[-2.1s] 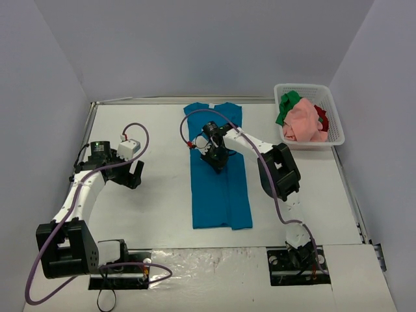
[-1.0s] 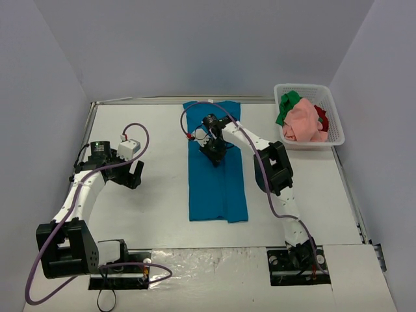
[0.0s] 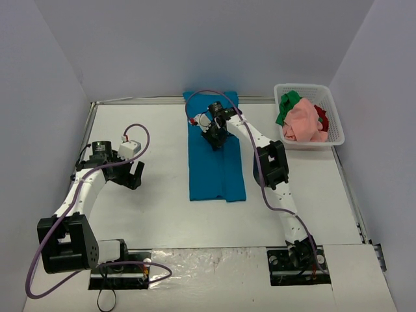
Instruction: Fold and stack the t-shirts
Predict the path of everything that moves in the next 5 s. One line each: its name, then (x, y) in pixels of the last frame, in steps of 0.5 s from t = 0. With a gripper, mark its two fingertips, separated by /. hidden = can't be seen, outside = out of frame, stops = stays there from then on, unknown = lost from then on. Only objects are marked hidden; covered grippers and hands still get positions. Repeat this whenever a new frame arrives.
robot's left gripper: (122, 178)/(139, 184) (122, 177)/(140, 184) (116, 162)/(136, 172) (149, 157)/(163, 176) (184, 170)/(191, 191) (189, 183)/(192, 203) (191, 186)/(193, 203) (191, 183)/(194, 198) (189, 183)/(192, 198) (188, 186)/(190, 198) (188, 188)/(189, 201)
robot's right gripper: (214, 150)/(214, 150) (215, 149)/(215, 149) (219, 150)/(230, 134) (245, 151)/(262, 139) (259, 170)/(276, 160) (267, 167)/(284, 158) (266, 169)/(283, 160) (266, 170)/(282, 161) (265, 172)/(281, 163) stops

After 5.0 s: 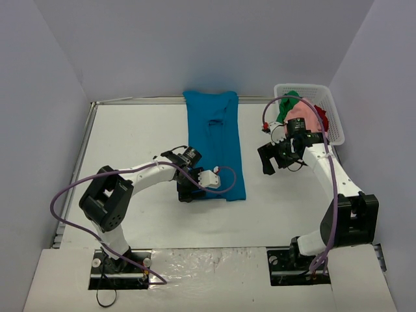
robot's left gripper: (188, 188)/(189, 200) (190, 187)/(192, 199) (191, 190)/(192, 201) (191, 195)/(191, 197) (190, 196)/(190, 196) (190, 191)/(190, 191) (189, 192)/(189, 192) stops
robot's right gripper: (265, 172)/(280, 164) (264, 175)/(279, 166) (264, 176)/(278, 168) (263, 177)/(277, 169) (263, 177)/(275, 170) (253, 179)/(263, 167) (242, 194)/(247, 180) (238, 200)/(239, 192) (236, 206)/(237, 199) (238, 203)/(238, 198) (238, 199)/(238, 199)

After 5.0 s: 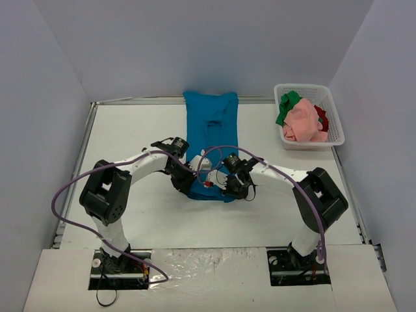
teal t-shirt: (212, 147) (212, 149) (211, 152) (209, 156) (210, 152) (210, 150) (210, 150) (211, 149) stops
robot's left gripper: (188, 194)/(188, 194) (187, 189)/(187, 189) (181, 195)/(181, 195) (182, 202)/(182, 202) (184, 193)/(184, 193) (183, 181)/(183, 181) (184, 178)/(184, 178) (185, 171)/(185, 171) (182, 167)/(182, 167) (184, 157)/(184, 157) (183, 152)/(183, 152)
robot's right gripper: (238, 199)/(238, 199) (240, 198)/(240, 198) (240, 201)/(240, 201) (242, 203)/(242, 203) (241, 190)/(241, 190) (241, 179)/(241, 179) (242, 177)/(242, 177) (243, 169)/(243, 169) (239, 159)/(239, 159) (239, 152)/(239, 152) (237, 148)/(237, 148)

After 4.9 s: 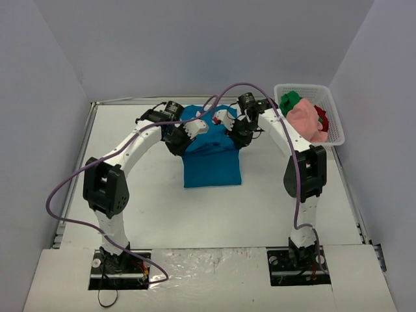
robot's left gripper: (183, 154)/(183, 154) (185, 151)/(185, 151) (184, 147)/(184, 147) (184, 146)/(184, 146) (183, 146)/(183, 146) (180, 148)/(181, 148) (177, 148)/(180, 152) (166, 131)/(171, 136) (136, 140)/(143, 144) (118, 157)/(132, 165) (120, 164)/(133, 172)
robot's right gripper: (237, 148)/(237, 148) (238, 147)/(238, 147) (237, 144)/(237, 144) (236, 145)/(236, 145) (235, 146)/(235, 146) (233, 146)/(235, 144) (234, 146)/(237, 141) (236, 127)/(241, 120) (223, 148)/(223, 148) (221, 155)/(221, 155) (217, 147)/(217, 147)

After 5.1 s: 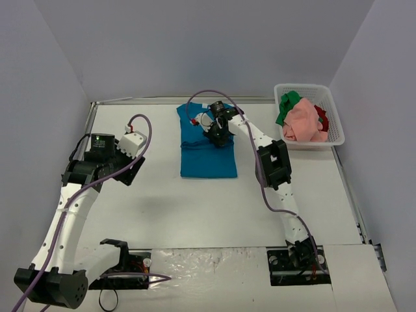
robot's left gripper: (120, 164)/(133, 172) (118, 166)/(132, 173) (118, 167)/(132, 174) (117, 167)/(132, 174) (117, 169)/(132, 176) (117, 170)/(132, 177) (117, 170)/(134, 178) (113, 169)/(135, 181) (117, 172)/(138, 184) (122, 168)/(141, 181) (154, 157)/(165, 176)
robot's right gripper: (217, 147)/(217, 147) (216, 138)/(216, 138) (217, 147)/(217, 147) (213, 148)/(213, 148) (211, 147)/(211, 147) (208, 140)/(208, 140) (208, 134)/(211, 129) (253, 154)/(260, 144) (258, 173)/(266, 161) (252, 169)/(262, 158) (257, 169)/(261, 164)

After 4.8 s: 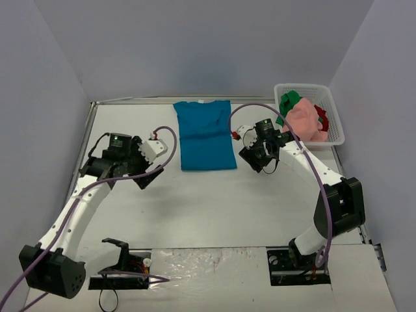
robot's left gripper: (138, 159)/(153, 176) (163, 156)/(173, 174) (179, 142)/(188, 157) (186, 155)/(187, 156) (185, 164)/(185, 164) (185, 167)/(185, 167) (181, 153)/(187, 163) (180, 165)/(184, 174) (181, 167)/(184, 175) (183, 166)/(185, 171) (184, 170)/(184, 170)
robot's right gripper: (254, 168)/(260, 161) (262, 166)/(262, 165) (261, 170)/(261, 170) (261, 171)/(261, 171) (261, 171)/(261, 171) (261, 172)/(261, 172) (259, 170)/(261, 167) (259, 169)/(261, 167) (259, 171)/(261, 169) (259, 172)/(261, 170) (256, 172)/(258, 170)

